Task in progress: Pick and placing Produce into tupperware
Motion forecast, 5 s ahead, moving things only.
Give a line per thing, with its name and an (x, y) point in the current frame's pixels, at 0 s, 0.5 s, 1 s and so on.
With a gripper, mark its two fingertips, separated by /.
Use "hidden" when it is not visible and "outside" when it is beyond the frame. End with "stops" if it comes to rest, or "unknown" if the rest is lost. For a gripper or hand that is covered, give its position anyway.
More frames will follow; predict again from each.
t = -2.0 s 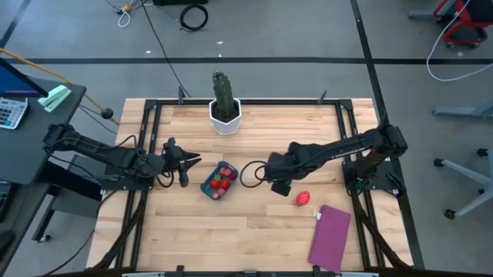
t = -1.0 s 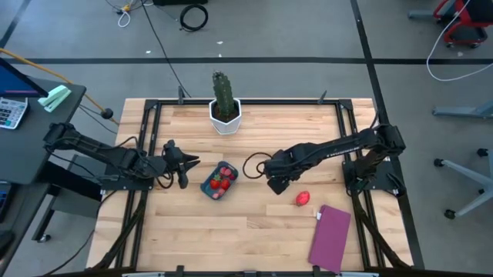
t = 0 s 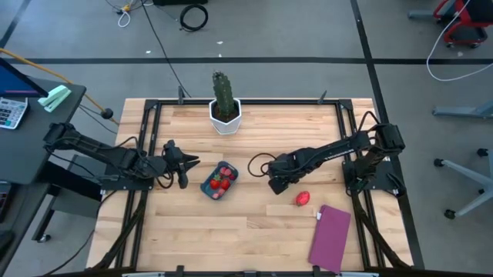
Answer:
green toy vegetable: hidden hidden hidden hidden hidden (243, 170) (229, 173) (220, 174) hidden hidden hidden
robot's right gripper: (281, 184)/(291, 178) (280, 185)/(289, 177) (280, 184)/(287, 177) (279, 184)/(286, 177) (259, 182)/(264, 175) (239, 170)/(244, 162) (226, 176)/(230, 168) (222, 178)/(226, 168) (223, 184)/(227, 171) (248, 180)/(252, 168) (283, 200)/(285, 186)

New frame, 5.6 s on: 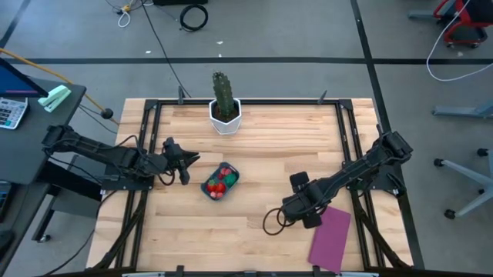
pink-red toy fruit: hidden hidden hidden hidden hidden hidden (236, 164) (220, 172) (219, 174) (217, 176) (216, 178)
robot's left gripper: (198, 154)/(200, 156) (198, 154)/(199, 157) (198, 154)/(199, 156) (198, 154)/(199, 157) (198, 154)/(199, 156) (198, 154)/(199, 156) (198, 154)/(199, 156) (197, 148)/(199, 150) (197, 148)/(198, 151) (197, 148)/(198, 151) (191, 145)/(192, 147)
robot's right gripper: (302, 207)/(298, 193) (306, 210)/(300, 195) (310, 205)/(302, 192) (308, 205)/(301, 193) (299, 207)/(293, 196) (257, 193)/(255, 181) (234, 172)/(234, 160) (216, 180)/(216, 169) (216, 183)/(216, 171) (216, 180)/(216, 166) (266, 164)/(267, 150)

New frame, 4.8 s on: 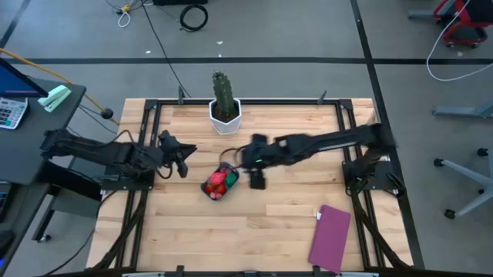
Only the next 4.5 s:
robot's left gripper: (196, 146)/(197, 148) (175, 140)/(176, 142) (190, 167)/(190, 170) (192, 163)/(192, 166) stops
robot's right gripper: (242, 172)/(242, 158) (299, 164)/(301, 149) (312, 186)/(306, 172) (305, 182)/(301, 169) (307, 183)/(303, 170) (309, 175)/(307, 161) stops

